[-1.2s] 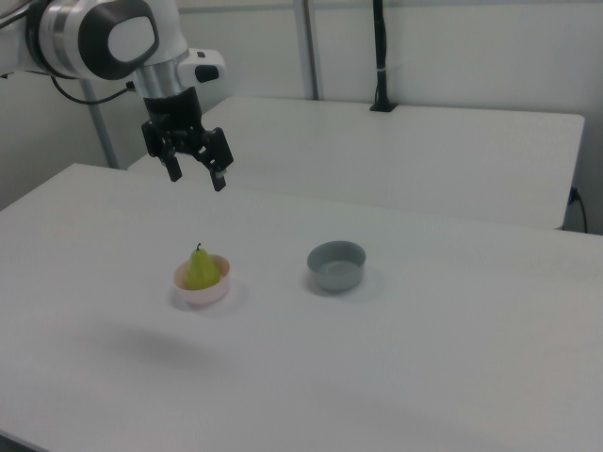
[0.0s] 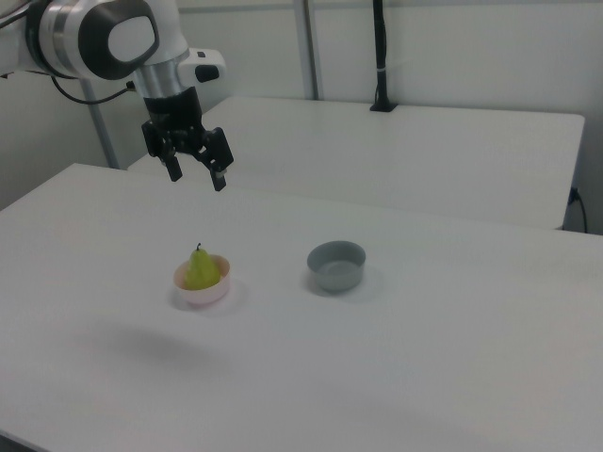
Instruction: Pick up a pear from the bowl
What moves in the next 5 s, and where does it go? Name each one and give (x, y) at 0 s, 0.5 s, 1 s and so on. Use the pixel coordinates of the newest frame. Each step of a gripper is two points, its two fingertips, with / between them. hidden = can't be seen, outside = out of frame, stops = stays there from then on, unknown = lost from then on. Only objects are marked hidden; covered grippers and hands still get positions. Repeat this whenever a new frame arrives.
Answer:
green pear: (202, 270) (202, 270) (202, 270) (202, 270) (202, 270) (202, 270) (203, 270) (203, 269) (199, 246) (218, 232) (252, 223)
gripper: (220, 188)/(180, 179) (225, 195)/(180, 191) (219, 211)/(175, 210) (215, 239)/(175, 238) (216, 255)/(176, 254) (221, 271)/(182, 271) (219, 272)/(191, 273) (219, 271)/(191, 272) (212, 249)/(184, 250) (225, 226)/(195, 226) (266, 219)/(234, 218)

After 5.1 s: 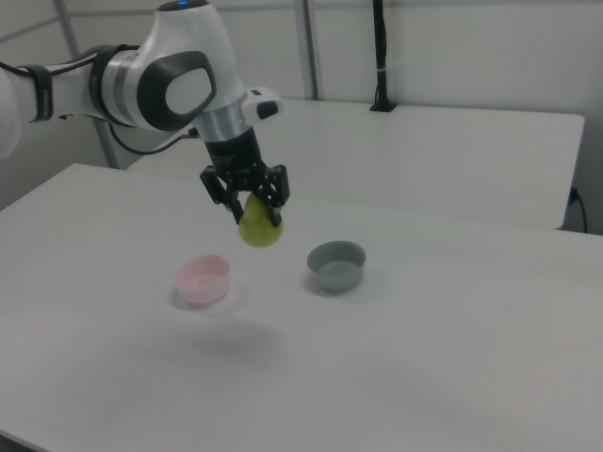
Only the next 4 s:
green pear: (260, 221) (309, 260) (350, 295) (356, 308) (363, 320) (367, 330) stops
gripper: (276, 223)/(244, 222) (334, 259)/(298, 259) (373, 302)/(337, 301) (382, 326)/(348, 325) (388, 331)/(346, 328) (393, 306)/(344, 303) (323, 235)/(273, 230) (233, 193)/(186, 184) (223, 182)/(178, 175)

